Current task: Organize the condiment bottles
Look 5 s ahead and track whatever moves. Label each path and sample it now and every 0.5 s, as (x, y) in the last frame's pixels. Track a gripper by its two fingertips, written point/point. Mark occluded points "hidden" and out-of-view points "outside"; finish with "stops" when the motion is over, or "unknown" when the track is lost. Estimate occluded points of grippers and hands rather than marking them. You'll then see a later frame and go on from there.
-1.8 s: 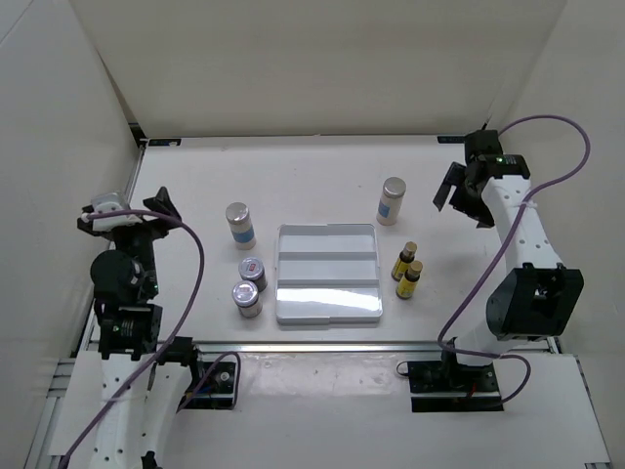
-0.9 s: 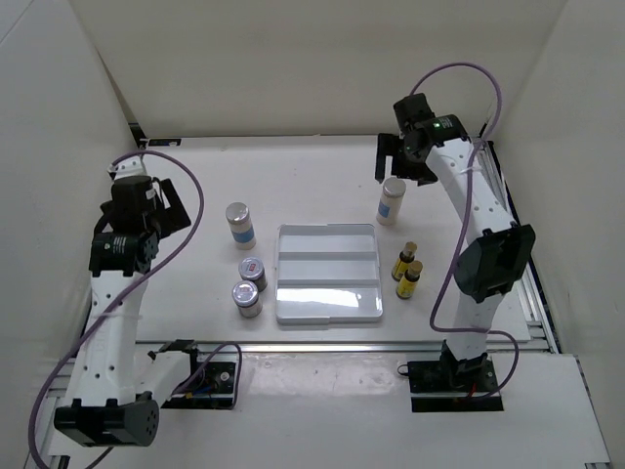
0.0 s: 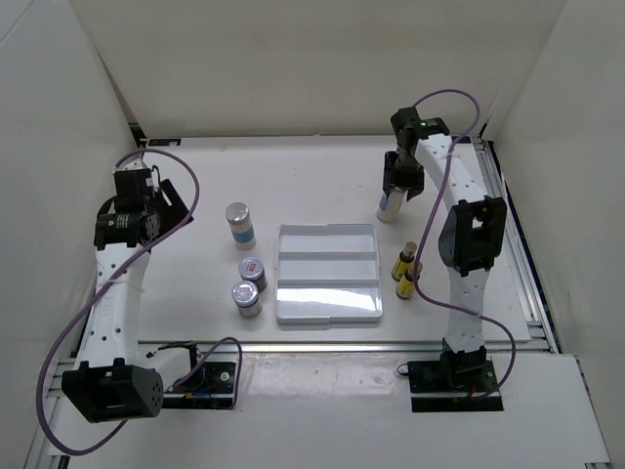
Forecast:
tall white shaker with blue label: (393, 200) (391, 200) (390, 199) (390, 199) (396, 194) (357, 205) (349, 219) (353, 229) (360, 230) (367, 231) (366, 230)
robot's left gripper: (158, 232)/(186, 217) (163, 227)/(189, 213) (161, 228)/(188, 213) (161, 230)/(189, 214) (161, 230)/(189, 214) (162, 218)/(190, 201) (173, 208)/(202, 193) (185, 205)/(216, 193) (191, 206)/(221, 193) (211, 213)/(242, 203) (219, 221)/(250, 214)
robot's right gripper: (389, 197)/(407, 199) (381, 187)/(381, 187) (378, 191)/(412, 189) (381, 193)/(406, 194) (387, 190)/(408, 191) (345, 189)/(368, 186) (346, 226)/(367, 221) (344, 219)/(365, 215) (353, 220)/(374, 217) (347, 202)/(380, 199) (350, 191)/(384, 188)

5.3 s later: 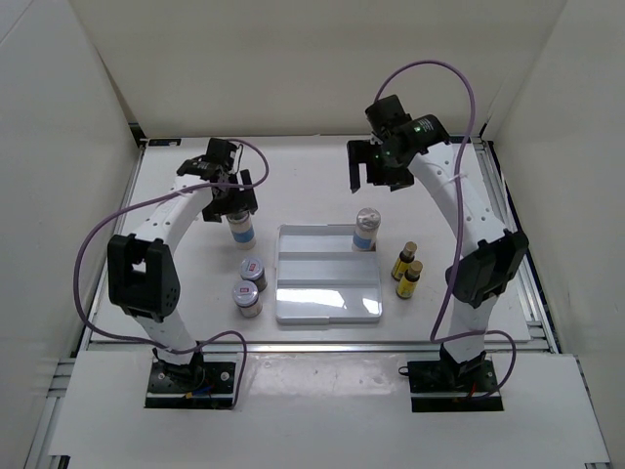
tall white shaker with blue label: (240, 226) (244, 222) (261, 196) (294, 224) (298, 227) stops
small yellow bottle: (404, 261) (404, 261) (404, 261) (404, 261) (404, 261) (404, 261) (404, 261) (402, 259) (395, 228) (393, 250) (377, 258)
robot's left gripper: (222, 220)/(252, 213) (230, 209)/(251, 205) (257, 163)/(281, 165) (288, 202)/(309, 207) (288, 214)/(312, 218) (260, 188)/(292, 191) (225, 182)/(259, 180) (211, 198)/(246, 195) (199, 215)/(234, 206) (210, 235)/(245, 226) (220, 265)/(255, 258)
robot's right gripper: (355, 190)/(390, 188) (363, 188)/(398, 187) (367, 193)/(402, 193) (376, 196)/(411, 198) (386, 201)/(421, 204) (401, 226)/(433, 230) (399, 251)/(424, 255) (404, 251)/(414, 252) (396, 223)/(406, 222) (395, 244)/(405, 243) (380, 252)/(390, 250)

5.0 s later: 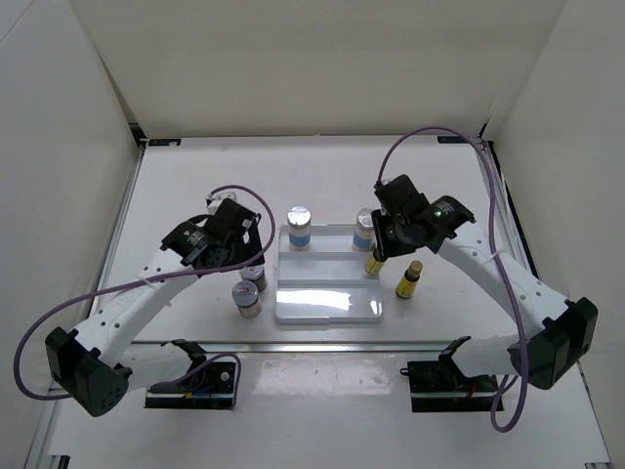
small yellow bottle: (377, 258) (365, 255) stops
small yellow bottle: (409, 279) (409, 279) (409, 279) (409, 279) (411, 279) (413, 275) (406, 252) (336, 252) (310, 256) stops
robot's left gripper: (220, 265)/(255, 258) (218, 270)/(251, 258) (211, 283)/(244, 271) (207, 281)/(241, 270) (206, 278)/(240, 268) (206, 277)/(240, 266) (206, 277)/(240, 266) (208, 276)/(242, 267) (209, 274)/(243, 265) (216, 276)/(250, 269) (232, 268)/(265, 264)
robot's right gripper: (380, 252)/(390, 250) (363, 249)/(373, 246) (371, 240)/(408, 233) (400, 273)/(433, 274) (408, 273)/(427, 275) (412, 268)/(424, 269) (411, 245)/(424, 246) (335, 240)/(347, 235) (310, 246)/(319, 241) (302, 248)/(311, 243) (297, 232)/(330, 217)

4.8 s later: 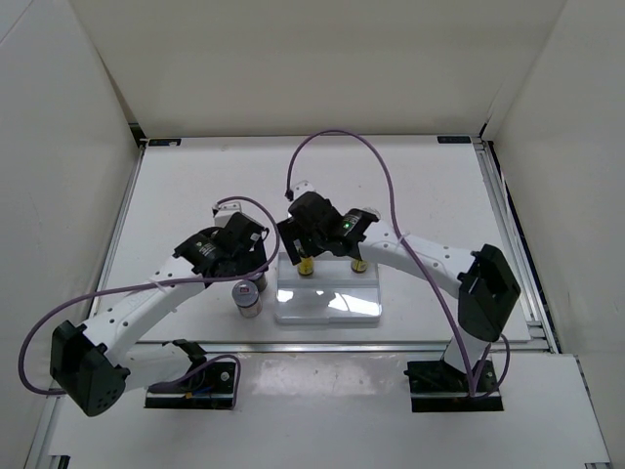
short jar with silver lid: (253, 274) (253, 274) (254, 267) hidden hidden hidden (362, 295) stops
robot's left gripper: (224, 270)/(258, 264) (238, 269)/(269, 266) (240, 268)/(265, 266) (244, 228)/(271, 227) (334, 239)/(360, 252) (346, 271)/(368, 285) (357, 282)/(378, 297) (343, 248)/(376, 267) (234, 256)/(270, 252) (226, 282)/(258, 272) (235, 294)/(259, 286)
robot's right gripper: (293, 251)/(323, 235) (324, 213)/(360, 199) (378, 222)/(419, 211) (425, 227)/(471, 223) (444, 233)/(491, 234) (463, 240)/(510, 245) (456, 257)/(502, 261) (457, 260)/(502, 265) (452, 262)/(496, 266) (446, 262)/(490, 265) (446, 263)/(490, 264)

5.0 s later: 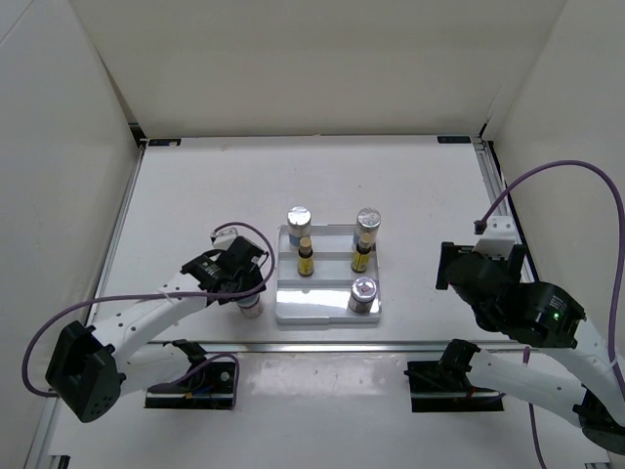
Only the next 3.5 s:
short jar with silver lid: (249, 299) (281, 266) (300, 285) (303, 289) stops
robot's left gripper: (235, 294)/(259, 286) (265, 259)/(291, 255) (288, 276)/(313, 277) (292, 278)/(317, 279) (290, 275)/(322, 277) (237, 233)/(272, 229) (172, 242)/(207, 229) (164, 245)/(199, 230)
robot's right gripper: (446, 263)/(490, 264) (442, 261)/(487, 263) (442, 261)/(486, 262) (440, 262)/(485, 262) (427, 268)/(470, 263) (431, 264)/(473, 259) (424, 267)/(466, 261) (429, 267)/(471, 262)

